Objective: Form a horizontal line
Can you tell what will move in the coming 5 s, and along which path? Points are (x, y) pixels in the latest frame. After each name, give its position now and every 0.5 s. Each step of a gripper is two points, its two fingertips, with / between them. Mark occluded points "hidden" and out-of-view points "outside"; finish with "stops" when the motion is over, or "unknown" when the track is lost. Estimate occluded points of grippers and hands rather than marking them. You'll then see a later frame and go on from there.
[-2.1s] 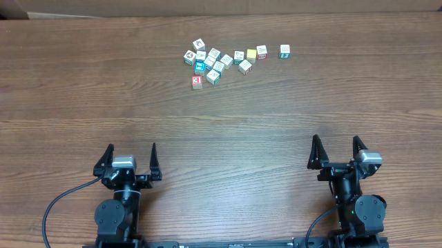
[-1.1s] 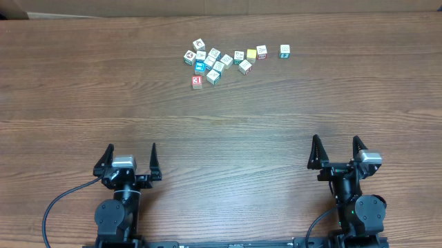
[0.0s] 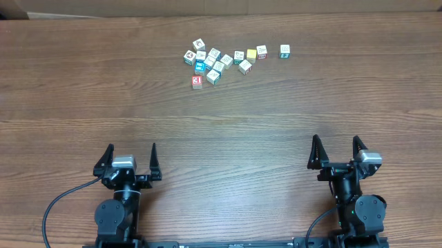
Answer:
robot's left gripper: (113, 146)/(151, 145) (113, 146)/(151, 145) (113, 146)/(151, 145) (113, 146)/(151, 145) (118, 145)/(156, 146) (129, 145)/(166, 152) (115, 136)/(161, 154) (145, 99)/(180, 113) (162, 95)/(191, 90) (171, 101)/(196, 90) (174, 101)/(198, 88)

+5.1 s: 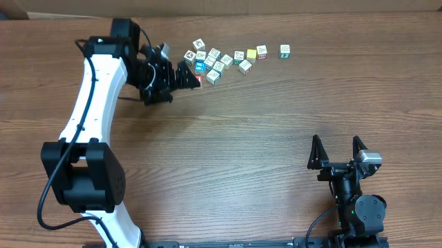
robot's left gripper: (172, 96)/(196, 83) (173, 74)/(188, 70) (182, 66)/(193, 64) (190, 80)/(196, 79) (192, 85)/(193, 85) (193, 74)/(193, 74) (195, 72)/(195, 72) (191, 79)/(191, 79) (191, 78)/(191, 78) (181, 84)/(181, 84) (180, 83)/(181, 83)

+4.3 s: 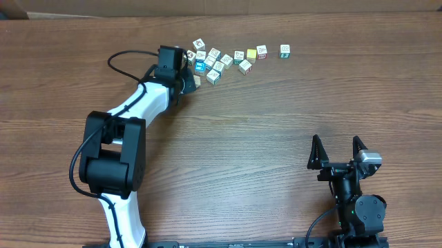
robot's left gripper: (184, 81)/(184, 81) (180, 89)/(181, 89) (174, 84)/(190, 79) (181, 82)/(200, 79) (181, 79)/(199, 76) (183, 81)/(197, 78) (184, 83)/(196, 81) stops

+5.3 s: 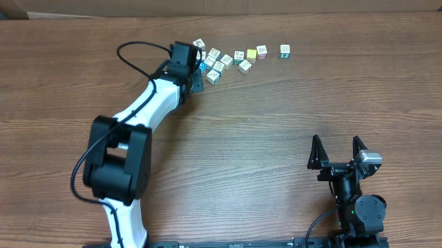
robot's left gripper: (184, 80)/(191, 79) (191, 86)/(199, 85) (208, 106)/(215, 106) (213, 105)/(219, 104) (212, 103)/(218, 103) (212, 103)/(218, 102) (213, 102)/(219, 101) (213, 100)/(219, 99) (209, 106)/(215, 105) (208, 108)/(214, 107) (207, 111)/(214, 110)

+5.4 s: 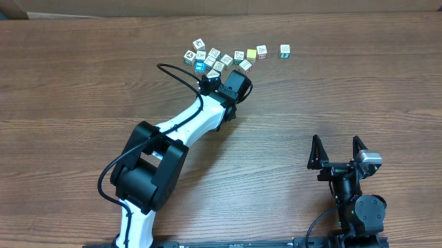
robot's left gripper: (206, 111)/(216, 109) (207, 112)/(214, 110) (207, 112)/(214, 111) (206, 113)/(215, 111) (207, 114)/(215, 113) (207, 115)/(216, 114) (204, 116)/(219, 114) (202, 115)/(221, 113) (200, 84)/(229, 81) (201, 68)/(224, 70) (208, 78)/(230, 84)

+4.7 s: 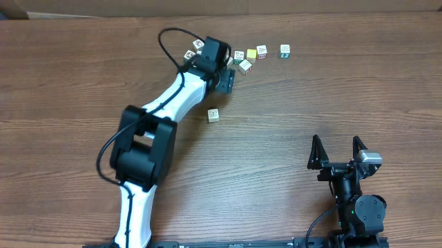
robot's left gripper: (206, 75)/(228, 80) (206, 76)/(232, 83) (211, 76)/(221, 79) (211, 76)/(222, 78) (211, 76)/(222, 78) (213, 79)/(220, 80) (218, 87)/(227, 88) (221, 84)/(225, 84) (218, 87)/(218, 87) (215, 86)/(215, 86) (215, 83)/(215, 83)

